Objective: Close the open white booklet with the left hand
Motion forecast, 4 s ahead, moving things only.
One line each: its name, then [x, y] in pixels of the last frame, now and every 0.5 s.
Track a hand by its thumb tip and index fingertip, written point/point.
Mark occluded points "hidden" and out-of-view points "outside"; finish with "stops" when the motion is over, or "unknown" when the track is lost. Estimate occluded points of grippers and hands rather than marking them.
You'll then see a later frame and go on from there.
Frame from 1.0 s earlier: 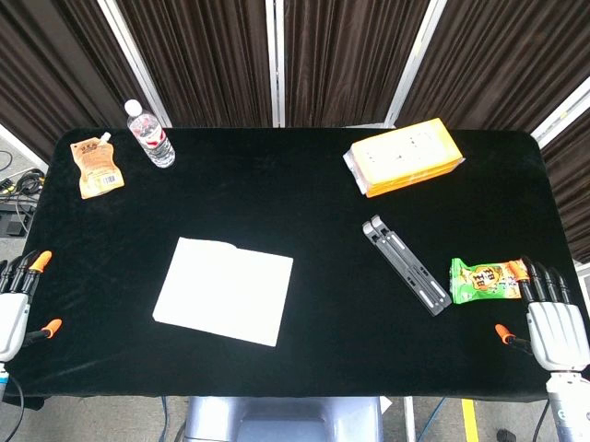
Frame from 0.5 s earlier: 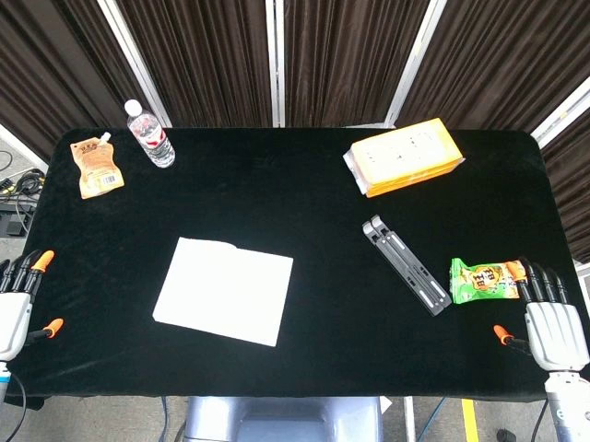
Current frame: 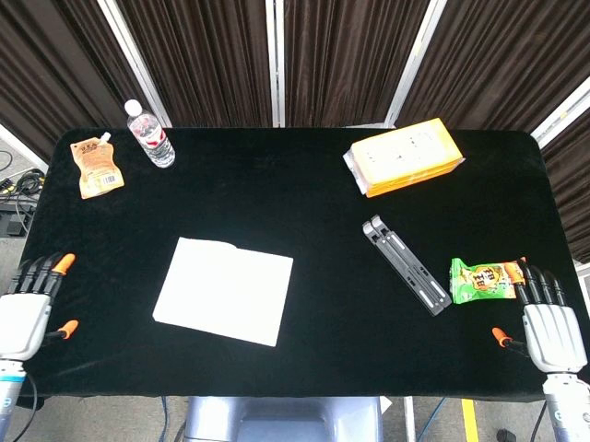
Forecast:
white booklet: [225, 291] [225, 291] [225, 291] [225, 291] [225, 289] [231, 288] [248, 292] [252, 295] [252, 296]
left hand: [76, 322]/[73, 256] [129, 323]/[141, 267] [163, 327]/[181, 277] [169, 325]/[189, 278] [171, 321]/[191, 275] [183, 315]/[205, 270] [210, 310]/[232, 268] [201, 305]/[221, 263] [137, 317]/[142, 260]

